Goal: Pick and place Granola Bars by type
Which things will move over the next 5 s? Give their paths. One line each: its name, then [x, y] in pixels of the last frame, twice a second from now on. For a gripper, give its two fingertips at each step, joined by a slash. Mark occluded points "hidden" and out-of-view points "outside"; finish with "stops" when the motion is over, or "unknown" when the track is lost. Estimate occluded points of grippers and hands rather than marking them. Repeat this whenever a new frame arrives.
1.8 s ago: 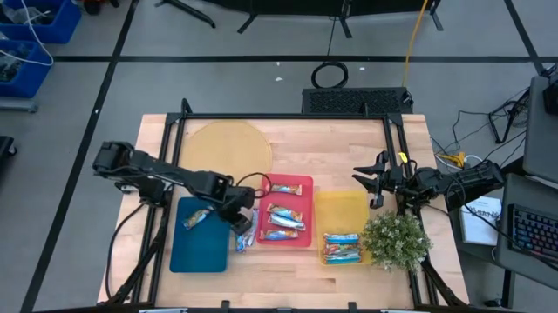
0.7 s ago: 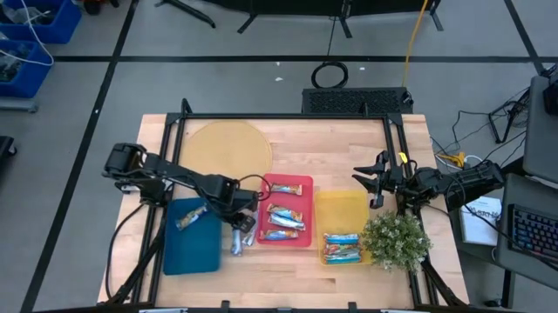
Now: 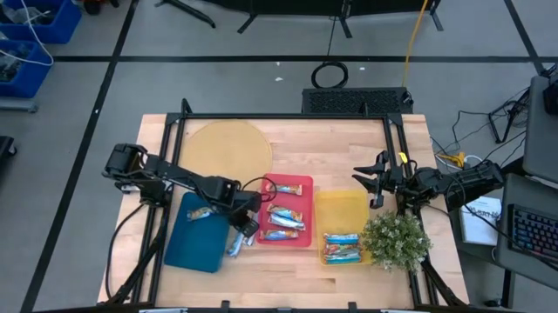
blue and silver granola bar: [238, 240] [242, 237] [211, 228] [207, 237] [211, 231] [211, 231] [212, 231] [216, 230] stops
blue and silver granola bar: [253, 227] [253, 227] [253, 227] [253, 227] [253, 227] [254, 228] [257, 231] [263, 238] stops
robot's left gripper: [246, 230]/[246, 230] [251, 225]/[251, 225] [215, 218]/[215, 218] [216, 225]/[220, 230] [242, 216]/[248, 222] [248, 219]/[253, 226] [253, 226]/[258, 232] [261, 240]/[266, 245] [255, 227]/[261, 233] [261, 221]/[267, 226] [259, 226]/[261, 228]

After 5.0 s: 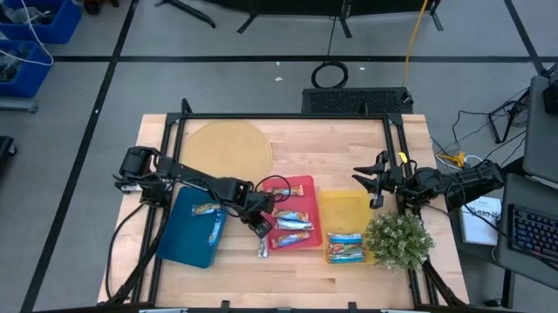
teal tray: [192, 227] [192, 227] [192, 227] [192, 227] [192, 227] [192, 227] [192, 227] [192, 227] [196, 229] [212, 233] [214, 234]
blue and yellow granola bar: [208, 209] [208, 209] [208, 209] [208, 209] [208, 209] [208, 209] [208, 209] hidden hidden hidden [225, 214]
blue and silver granola bar: [216, 229] [216, 229] [216, 229] [216, 229] [216, 229] [216, 229] [216, 229] [216, 229] [220, 229] [235, 229] [238, 229]
blue and silver granola bar: [263, 240] [263, 239] [262, 233] [260, 230] [251, 230] [234, 227] [216, 224] [212, 235] [214, 244] [232, 243] [235, 239]
robot's left gripper: [259, 226]/[261, 228] [261, 231]/[262, 232] [261, 219]/[266, 225] [258, 218]/[263, 224] [259, 226]/[259, 226] [257, 220]/[257, 220] [216, 212]/[216, 212] [201, 224]/[201, 224] [210, 235]/[210, 235] [233, 231]/[233, 231] [238, 228]/[240, 232]

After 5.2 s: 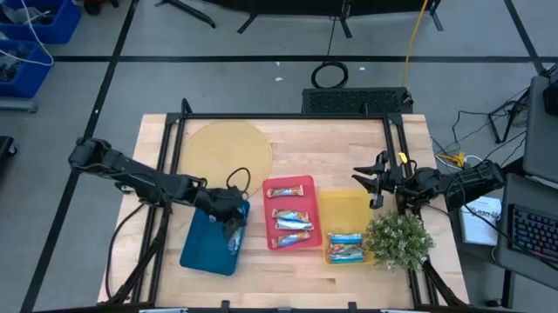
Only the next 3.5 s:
robot's left gripper: [245, 220]/[247, 227] [242, 209]/[242, 219] [227, 190]/[226, 200] [224, 186]/[223, 196] [224, 185]/[222, 194] [225, 180]/[224, 190] stops
robot's right gripper: [352, 175]/[353, 170] [352, 175]/[353, 170] [352, 175]/[353, 170] [352, 175]/[353, 170] [352, 175]/[353, 170] [353, 175]/[354, 170] [352, 196]/[351, 190] [352, 196]/[351, 190]

